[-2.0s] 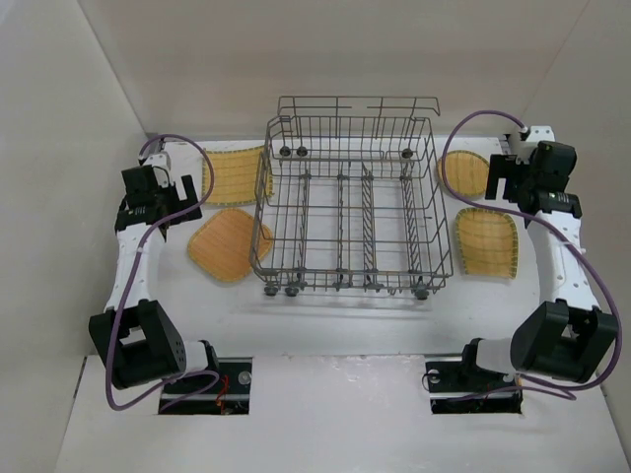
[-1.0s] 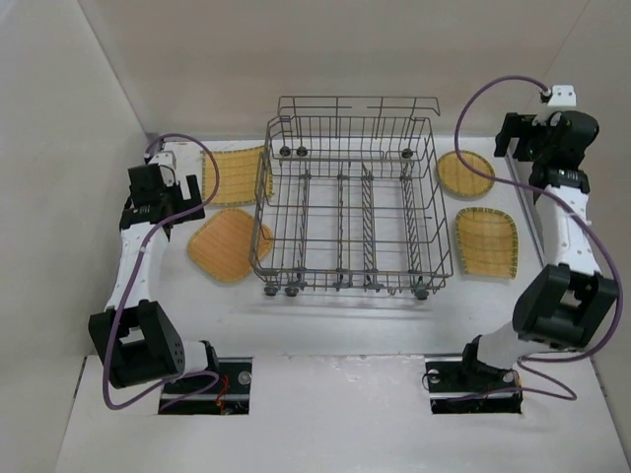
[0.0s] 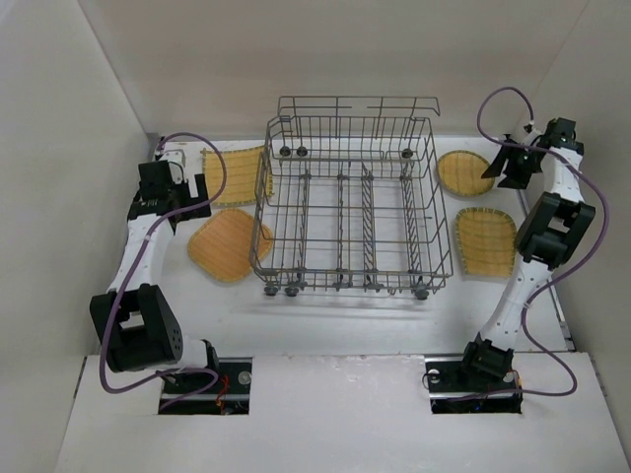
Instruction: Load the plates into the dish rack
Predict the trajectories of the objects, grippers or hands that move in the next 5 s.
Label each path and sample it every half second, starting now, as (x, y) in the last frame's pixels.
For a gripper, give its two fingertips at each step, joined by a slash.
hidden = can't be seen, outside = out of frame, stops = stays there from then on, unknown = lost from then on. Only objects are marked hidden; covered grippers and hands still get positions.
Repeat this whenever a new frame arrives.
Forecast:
small round woven plate: (465, 173) (465, 173) (463, 172) (456, 172) (468, 159) (489, 137) (448, 143) (405, 149) (389, 174) (388, 163) (387, 157)
robot's left gripper: (168, 212)/(204, 208) (169, 201)/(206, 198) (170, 201)/(207, 199) (169, 193)/(206, 192) (181, 200)/(218, 201) (187, 212)/(223, 212) (182, 215)/(218, 214) (166, 217)/(204, 213) (159, 220)/(197, 214) stops
robot's right gripper: (483, 177)/(498, 186) (484, 181)/(498, 191) (483, 184)/(487, 188) (480, 182)/(480, 183) (491, 158)/(492, 159) (512, 135)/(513, 135) (493, 98)/(495, 97) (428, 139)/(428, 138) (406, 162)/(407, 160) (405, 154)/(406, 153) (404, 141)/(405, 140)

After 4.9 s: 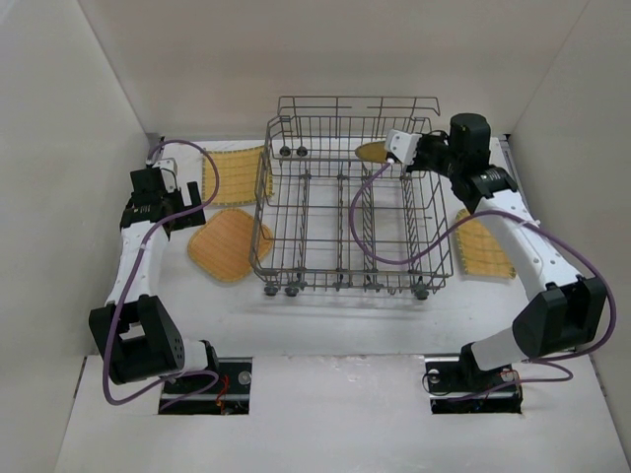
small round woven plate: (387, 154) (386, 171) (390, 176) stops
robot's left gripper: (162, 224)/(198, 217) (157, 225)/(194, 218) (154, 219)/(191, 212) (157, 214)/(194, 207) (171, 205)/(208, 201) (168, 203)/(205, 200) (165, 196)/(203, 193) (165, 185)/(203, 183) (164, 184)/(203, 181) (158, 179)/(197, 176) (154, 182)/(193, 178)
robot's right gripper: (405, 141)/(406, 140) (399, 161)/(399, 159) (395, 183)/(398, 166) (410, 168)/(425, 138) (512, 213)/(538, 212) (505, 233)/(520, 240) (516, 242)/(533, 248) (519, 240)/(532, 245) (507, 243)/(522, 249) (498, 250)/(504, 253) (497, 246)/(498, 246)

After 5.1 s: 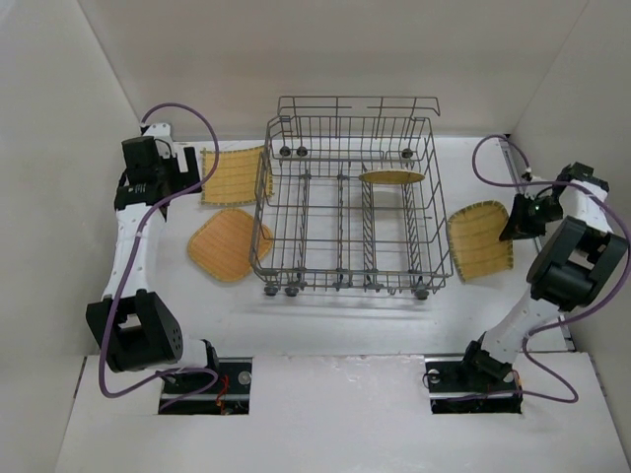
arch-shaped yellow woven plate: (480, 240) (495, 217) (501, 198) (480, 187) (448, 181) (418, 176) (383, 172) (334, 158) (322, 157) (317, 164) (314, 160)
robot's left gripper: (155, 183)/(194, 180) (163, 190)/(201, 187) (168, 202)/(205, 199) (170, 206)/(207, 204) (167, 208)/(205, 205) (176, 207)/(213, 204) (172, 209)/(210, 205) (164, 223)/(202, 216) (150, 231)/(188, 221) (147, 234)/(184, 223) (147, 237)/(183, 225)
robot's right gripper: (501, 239)/(503, 239) (516, 216)/(519, 216) (525, 194)/(528, 194) (502, 168)/(505, 167) (459, 156)/(461, 154) (433, 151)/(435, 149) (386, 146)/(388, 144) (335, 139)/(336, 136) (320, 145)/(320, 143) (313, 156)/(313, 154) (308, 152)/(308, 150)

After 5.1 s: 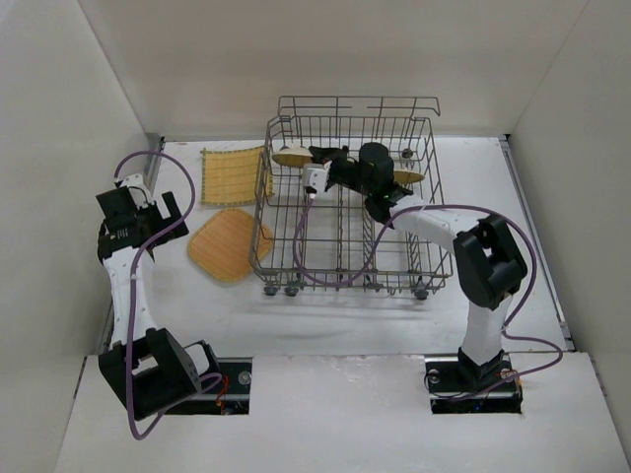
arch-shaped yellow woven plate: (314, 159) (317, 166) (325, 176) stops
orange rounded-square woven plate: (230, 244) (230, 244) (230, 244) (230, 244) (230, 244) (230, 244) (230, 244) (230, 244) (230, 244) (236, 240) (242, 235)
robot's left gripper: (146, 238)/(183, 226) (140, 239)/(176, 226) (139, 235)/(175, 223) (145, 229)/(182, 219) (201, 220)/(232, 212) (177, 219)/(199, 203) (183, 275)/(197, 254) (193, 279)/(199, 261) (198, 273)/(199, 254) (206, 257)/(208, 244) (217, 249)/(218, 246)
robot's right gripper: (308, 151)/(308, 149) (311, 157)/(311, 155) (319, 176)/(322, 158) (317, 160)/(330, 128) (360, 143)/(388, 109) (391, 149)/(421, 119) (397, 152)/(427, 123) (399, 158)/(426, 128) (399, 154)/(426, 123) (395, 154)/(421, 123) (394, 154)/(419, 124)

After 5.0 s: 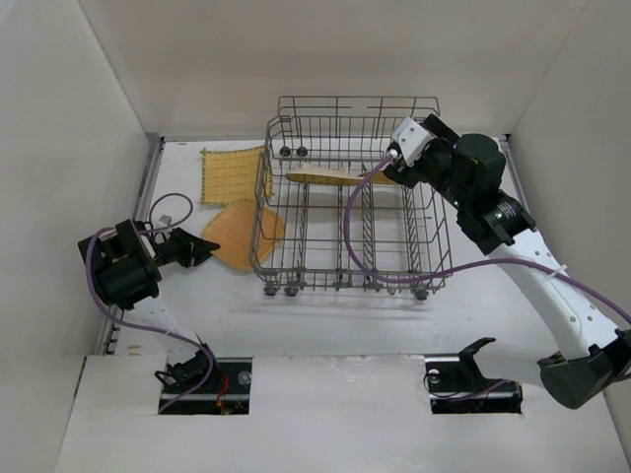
orange rounded-square woven plate: (243, 235) (201, 234) (187, 225) (173, 194) (193, 186) (234, 197) (263, 191) (291, 187) (325, 181) stops
robot's left gripper: (217, 249)/(218, 246) (176, 244)/(177, 242) (164, 243)/(166, 240) (136, 204)/(139, 202) (182, 168)/(186, 168) (220, 161)/(224, 164) (268, 162)/(271, 166) (300, 161)/(301, 165) (326, 167)/(327, 172) (336, 166)/(337, 171) (325, 164)/(326, 168)
robot's right gripper: (394, 154)/(419, 124) (387, 158)/(412, 127) (380, 159)/(405, 128) (375, 160)/(400, 129) (372, 162)/(396, 130) (375, 169)/(400, 137) (387, 175)/(412, 145) (435, 173)/(467, 152) (443, 179)/(477, 160) stops

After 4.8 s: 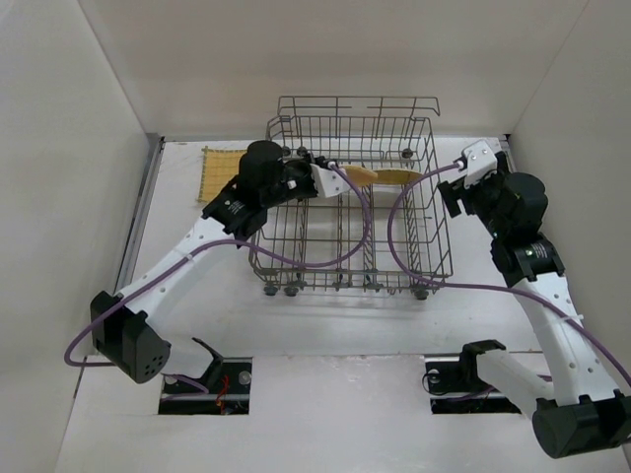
orange rounded-square woven plate: (328, 177) (329, 188) (334, 182) (334, 182) (327, 187) (326, 187) (324, 194) (328, 199) (329, 201) stops
robot's left gripper: (330, 163)/(331, 168) (319, 168)/(320, 172) (323, 164)/(324, 168) (324, 161)/(325, 165) (319, 168)/(320, 172) (317, 169)/(318, 173) (318, 178)/(319, 182) (328, 180)/(329, 185) (318, 167)/(324, 194) (265, 123)/(294, 162) (157, 158)/(195, 158)
robot's right gripper: (446, 185)/(479, 166) (444, 182)/(476, 164) (443, 180)/(475, 162) (442, 179)/(473, 160) (441, 175)/(471, 156) (438, 176)/(467, 157) (436, 175)/(464, 155) (436, 176)/(464, 156) (435, 177)/(465, 156) (422, 180)/(451, 157) (420, 173)/(450, 150)

